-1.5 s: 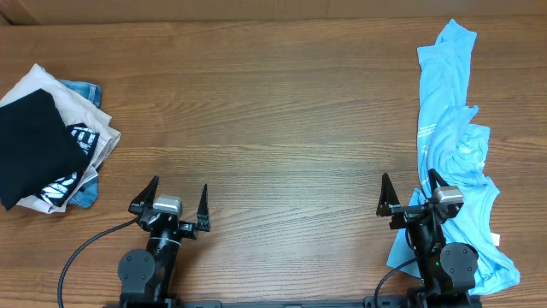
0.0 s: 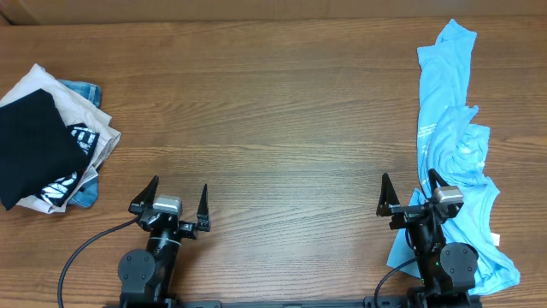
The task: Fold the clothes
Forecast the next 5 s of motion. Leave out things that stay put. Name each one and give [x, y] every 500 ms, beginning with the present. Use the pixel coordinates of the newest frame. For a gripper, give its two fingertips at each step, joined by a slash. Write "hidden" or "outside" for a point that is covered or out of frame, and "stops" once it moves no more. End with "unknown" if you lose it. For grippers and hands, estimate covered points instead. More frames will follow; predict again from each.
light blue t-shirt: [455, 167] [455, 167] [455, 167] [455, 167] [455, 167] [440, 164] [402, 157] [382, 155] [379, 156] [363, 148] [315, 125]
robot's left gripper: [159, 177]/[205, 184] [159, 177]/[205, 184] [145, 180]/[195, 185] [146, 174]/[196, 177] [147, 174]/[196, 178] [147, 174]/[196, 178] [146, 170]/[196, 174] [149, 163]/[199, 168] [238, 159]/[272, 160] [278, 179]/[301, 172] [216, 109]/[216, 109]
robot's right gripper: [385, 176]/[429, 171] [385, 176]/[429, 171] [408, 171]/[454, 174] [395, 169]/[436, 187] [396, 195]/[428, 223] [409, 209]/[416, 217] [360, 157]/[361, 158] [325, 137]/[364, 139] [407, 140]/[447, 159] stops

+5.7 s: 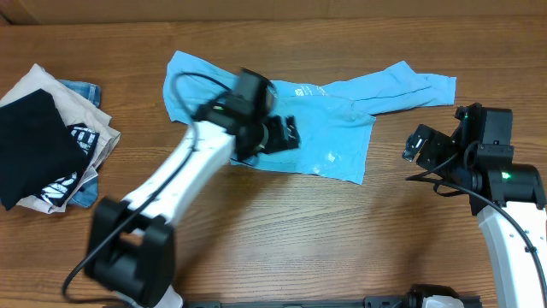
light blue t-shirt: [296, 116] [296, 116] [293, 116] [259, 131] [241, 139] [243, 135] [246, 128] [250, 121] [250, 121] [250, 121] [254, 124]
robot's left gripper: [257, 147]/[295, 136] [297, 180]/[327, 164] [296, 163]/[296, 163] [165, 168]/[165, 168] [158, 169]/[158, 169] stops
robot's right gripper: [409, 141]/[449, 160] [408, 141]/[449, 161] [409, 141]/[449, 161] [404, 139]/[442, 159] [361, 131]/[392, 139] [359, 139]/[360, 139] [421, 63]/[458, 79] [377, 110]/[409, 120] [400, 123]/[402, 124] [404, 97]/[425, 104] [388, 131]/[388, 131]

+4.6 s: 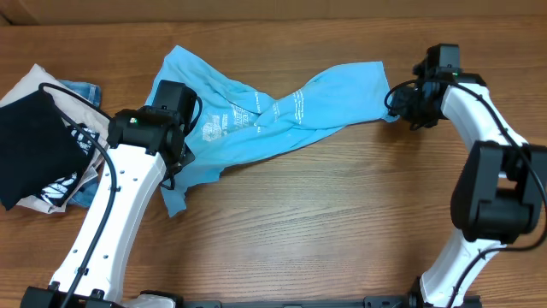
light blue t-shirt: [250, 121] [255, 125] [260, 128] [262, 128] [262, 128] [279, 127] [290, 138] [288, 103] [288, 43] [287, 83] [293, 114]
robot's left gripper: [157, 169]/[157, 169] [157, 169]/[157, 169] [156, 169]/[156, 169] [156, 169]/[156, 169] [156, 169]/[156, 169] [132, 145]/[132, 145] [39, 153]/[40, 153] [132, 12]/[132, 12] outside [173, 137]/[173, 137] [176, 192]/[176, 192]
robot's right gripper: [389, 109]/[408, 116] [401, 128]/[401, 128] [416, 121]/[447, 132] [397, 148]/[423, 159] [399, 153]/[400, 153] [451, 98]/[451, 98] outside [477, 20]/[478, 20] outside [446, 129]/[446, 129] [454, 169]/[454, 169]

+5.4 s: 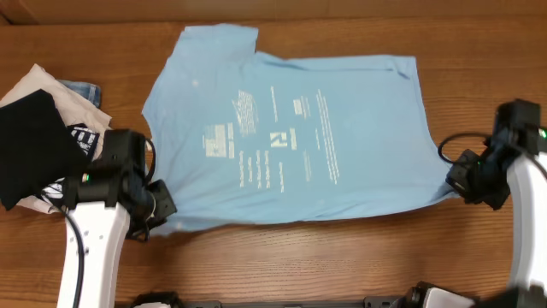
light blue t-shirt: [284, 134] [281, 129] [279, 122] stops
robot's left gripper: [158, 218]/[158, 218] [157, 185]/[157, 185] [165, 155]/[166, 155] [164, 147]/[169, 144] [168, 179]/[195, 162] [171, 188]/[200, 170] [177, 196]/[207, 177] [171, 200]/[201, 184] [182, 197]/[187, 194] [177, 160]/[177, 160] [147, 114]/[163, 105]
robot's right gripper: [459, 191]/[459, 191] [453, 168]/[454, 168] [430, 139]/[431, 139] [433, 128]/[438, 131] [429, 131]/[443, 140] [418, 151]/[432, 159] [412, 157]/[425, 165] [410, 163]/[424, 171] stops

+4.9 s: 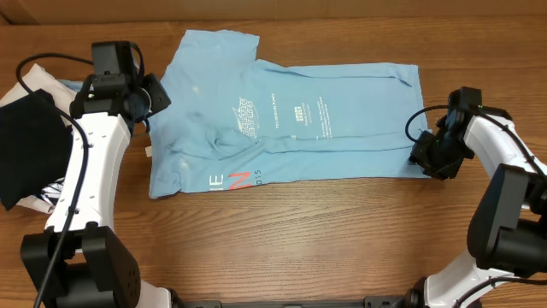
robot's left gripper: [147, 104]/[160, 96] [155, 135]/[178, 123] [168, 130]/[193, 119] [186, 122]/[201, 116] [184, 122]/[200, 115] [181, 113]/[199, 106] [191, 117]/[199, 114] [171, 108]/[171, 107] [164, 96]/[169, 94] [192, 153]/[194, 152] [206, 166]/[208, 165]
robot's right gripper: [410, 164]/[424, 172] [410, 162]/[424, 170] [410, 163]/[424, 171] [410, 163]/[424, 171] [410, 163]/[424, 171] [410, 163]/[424, 171] [410, 163]/[424, 171] [410, 163]/[424, 171] [410, 163]/[424, 171] [414, 144]/[429, 153] [415, 139]/[430, 148]

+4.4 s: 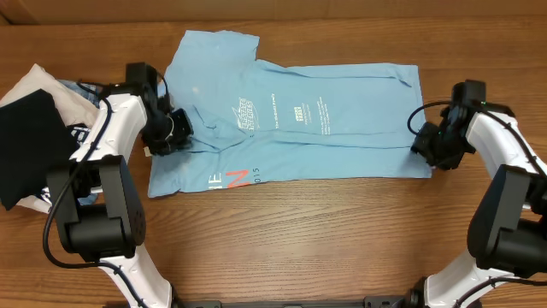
light blue t-shirt: [279, 120] [279, 119] [279, 119] [279, 118] [279, 118] [279, 117] [279, 118] [292, 133] [294, 136] [293, 138] [286, 152]
robot's left gripper: [189, 145]/[192, 144] [206, 163]/[208, 163] [204, 166]/[206, 166] [200, 166]/[203, 165] [200, 166]/[202, 165] [191, 167]/[192, 167] [184, 177]/[187, 176] [179, 202]/[180, 202] [174, 226]/[174, 226] [178, 181]/[180, 180] [159, 230]/[160, 230]
robot's right gripper: [412, 152]/[427, 161] [416, 136]/[431, 145] [423, 137]/[424, 137] [428, 133]/[432, 136] [424, 102]/[432, 109] [424, 131]/[438, 143] [417, 157]/[427, 164] [437, 198]/[438, 198] [442, 202]/[442, 202] stops

